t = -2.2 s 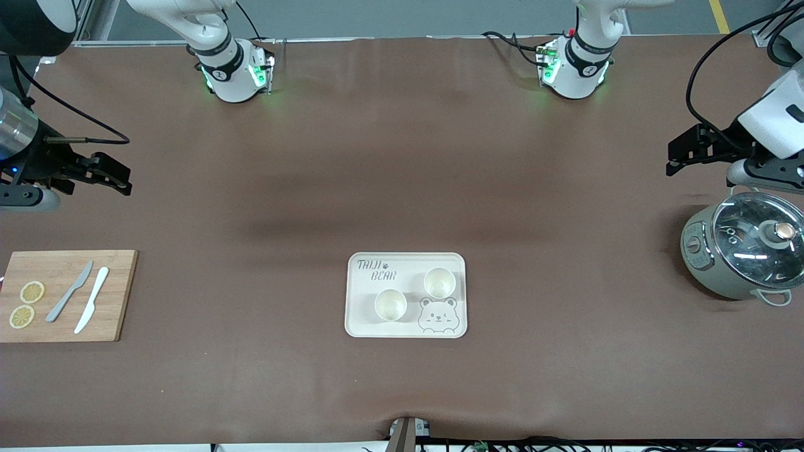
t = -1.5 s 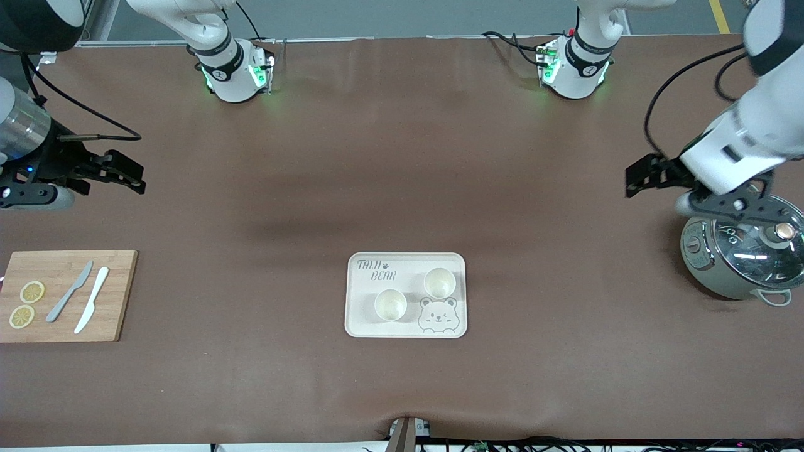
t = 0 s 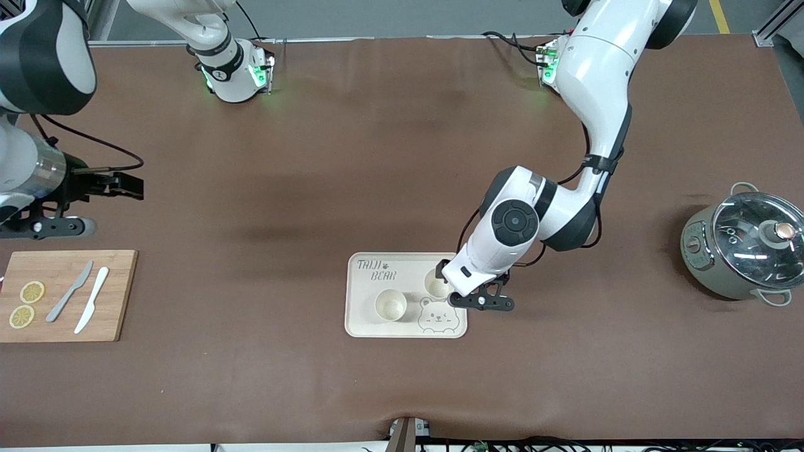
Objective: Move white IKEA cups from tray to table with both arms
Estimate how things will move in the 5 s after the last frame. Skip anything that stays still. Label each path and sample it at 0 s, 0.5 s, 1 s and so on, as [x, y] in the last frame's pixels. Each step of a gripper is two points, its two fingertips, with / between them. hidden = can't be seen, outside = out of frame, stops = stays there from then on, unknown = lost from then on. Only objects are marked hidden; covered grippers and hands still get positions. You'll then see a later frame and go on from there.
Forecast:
white cup: [438, 282] [438, 282] [438, 282] [438, 282] [438, 282] [438, 282] [466, 271] [523, 247] [580, 223] [609, 206] [607, 198]
robot's left gripper: [448, 278]/[484, 282] [441, 281]/[476, 285] [435, 286]/[470, 289] [437, 287]/[472, 291] [440, 287]/[472, 290] [448, 288]/[457, 289] [461, 286]/[462, 286] [521, 269]/[523, 269] [612, 231]/[613, 230] [627, 205]/[628, 206] [614, 199]/[615, 199]
robot's right gripper: [93, 196]/[142, 194] [106, 199]/[156, 196] [101, 194]/[152, 189] [91, 193]/[143, 182] [84, 212]/[139, 202] [80, 222]/[135, 212] [83, 252]/[137, 244] [101, 258]/[152, 253] [122, 255]/[170, 250] [150, 246]/[198, 238] [170, 236]/[217, 229]

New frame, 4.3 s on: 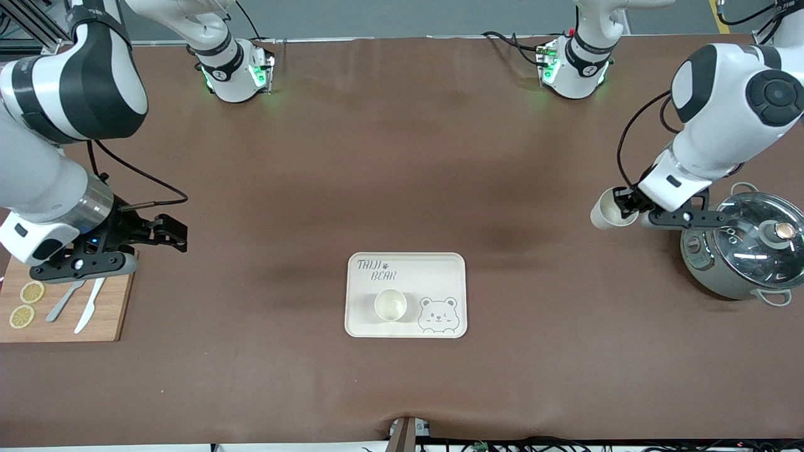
white cup: [611, 210] [608, 202] [606, 194] [604, 197] [603, 204] stops
robot's left gripper: [623, 215]/[625, 215] [620, 200]/[621, 200] [614, 198]/[616, 198] [614, 206]/[615, 206] [609, 215]/[611, 215] [608, 215]/[611, 216] [598, 214]/[626, 218] [601, 212]/[634, 218] [608, 197]/[642, 203] [626, 196]/[666, 199] [631, 188]/[678, 193]
robot's right gripper: [135, 254]/[183, 247] [167, 237]/[214, 230] [169, 236]/[216, 230] [234, 221]/[278, 225] [302, 252]/[343, 259] [322, 270]/[361, 279] [331, 285]/[368, 294] [337, 295]/[374, 304] [346, 300]/[381, 307] [351, 301]/[385, 308] [356, 300]/[390, 306]

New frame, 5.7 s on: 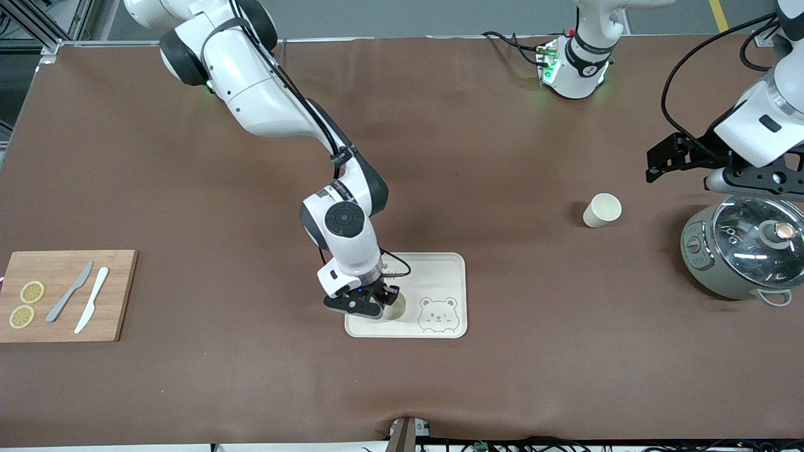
white cup: [391, 305] [388, 305] [387, 304] [370, 297] [318, 281] [266, 265] [221, 254] [205, 262] [192, 272] stops
robot's left gripper: [647, 180]/[700, 186] [631, 178]/[683, 187] [633, 177]/[685, 185] [647, 178]/[702, 187] [647, 177]/[703, 187] [641, 177]/[694, 184] [642, 177]/[695, 184] [643, 177]/[697, 184] [644, 177]/[698, 184] [653, 179]/[707, 184] [654, 179]/[708, 184]
robot's right gripper: [367, 303]/[383, 306] [375, 306]/[376, 306] [375, 308]/[377, 308] [361, 298]/[363, 298] [307, 280]/[309, 280] [245, 259]/[247, 259] [198, 259]/[200, 259] [191, 269]/[192, 269] [179, 280]/[181, 280] stops

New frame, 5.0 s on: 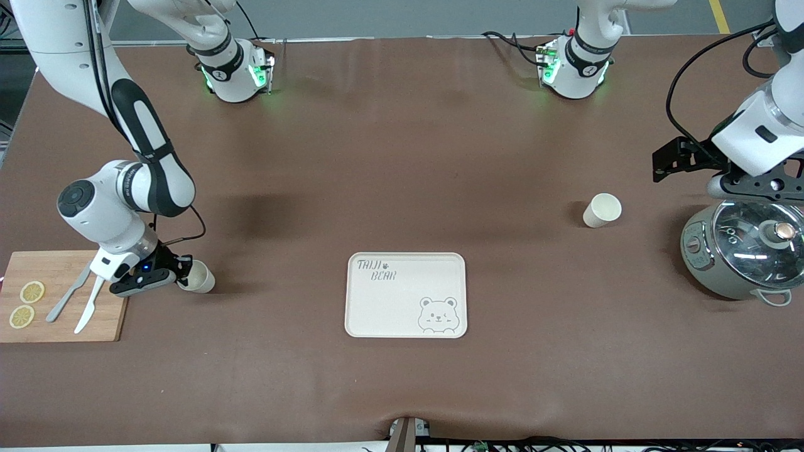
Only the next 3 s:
robot's right gripper: [183, 284]/[184, 283] [167, 290]/[191, 283] [131, 282]/[166, 268] [30, 233]/[78, 220] [12, 233]/[65, 227] [35, 236]/[91, 231] [52, 232]/[107, 226]

